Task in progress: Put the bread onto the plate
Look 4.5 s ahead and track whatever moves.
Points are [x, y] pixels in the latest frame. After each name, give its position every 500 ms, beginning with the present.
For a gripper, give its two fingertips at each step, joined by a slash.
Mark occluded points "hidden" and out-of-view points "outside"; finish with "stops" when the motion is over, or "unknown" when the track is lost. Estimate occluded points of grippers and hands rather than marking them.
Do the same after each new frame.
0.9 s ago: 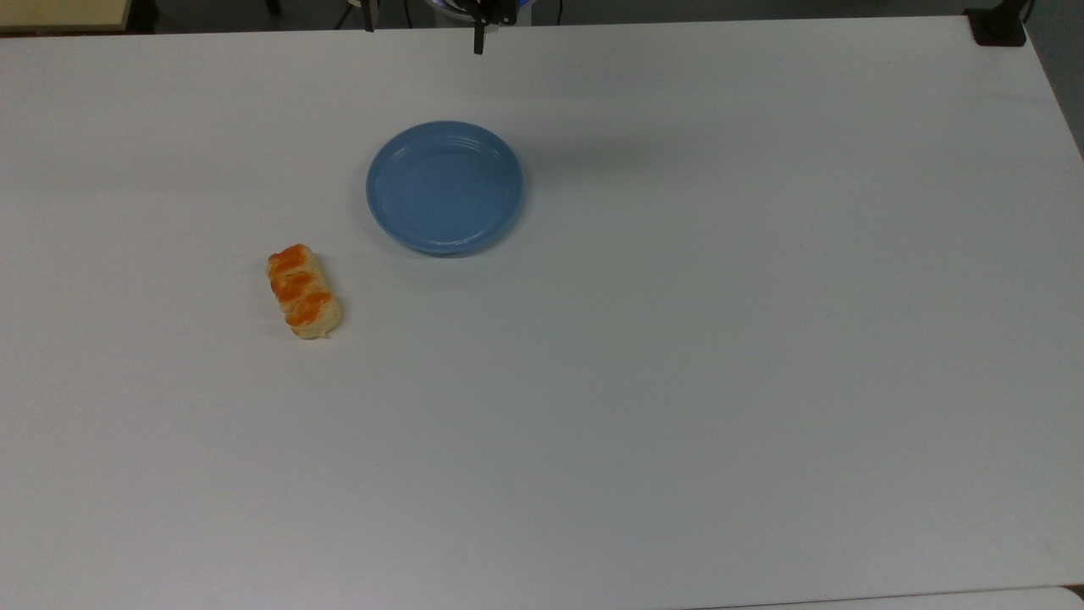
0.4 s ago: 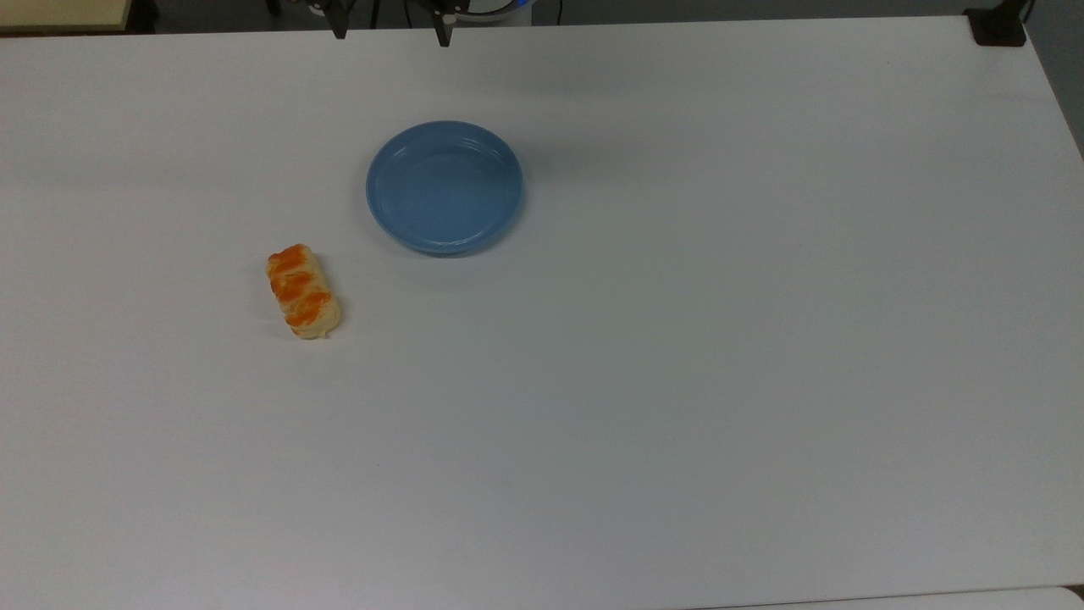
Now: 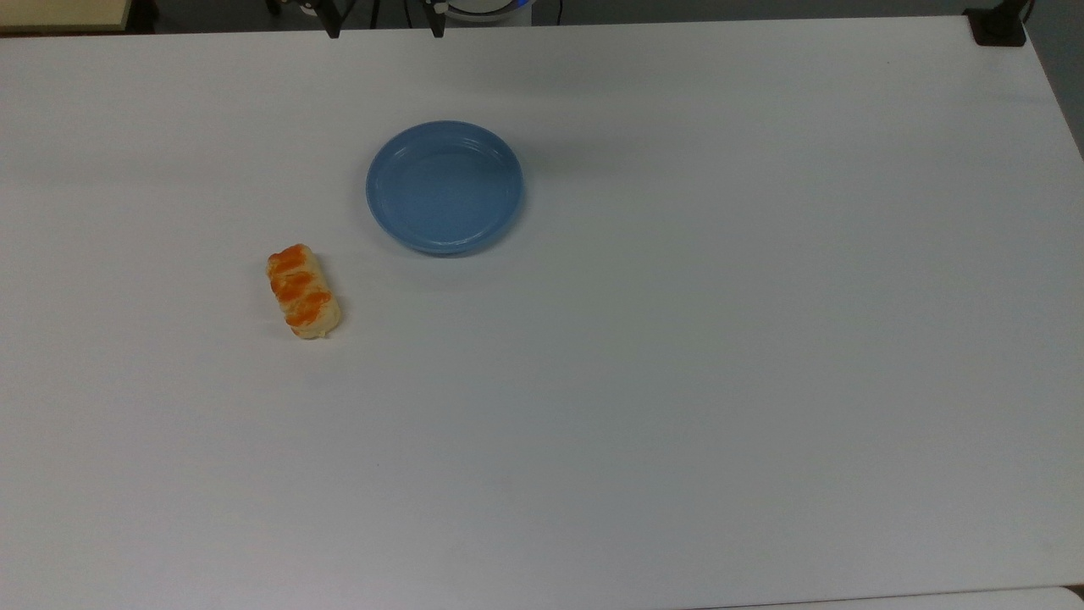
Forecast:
toasted bread: [303, 291] [303, 291] [303, 291] [303, 291] [301, 294] [318, 283] [400, 231] [457, 195] stops
gripper: [339, 29]/[432, 25] [311, 42]/[406, 32] [243, 162]/[329, 150] [255, 260]/[332, 248] [273, 293]/[322, 285] [286, 275]/[305, 273] [402, 194]/[424, 189] [433, 196]/[472, 187] [405, 166]/[482, 161] unknown

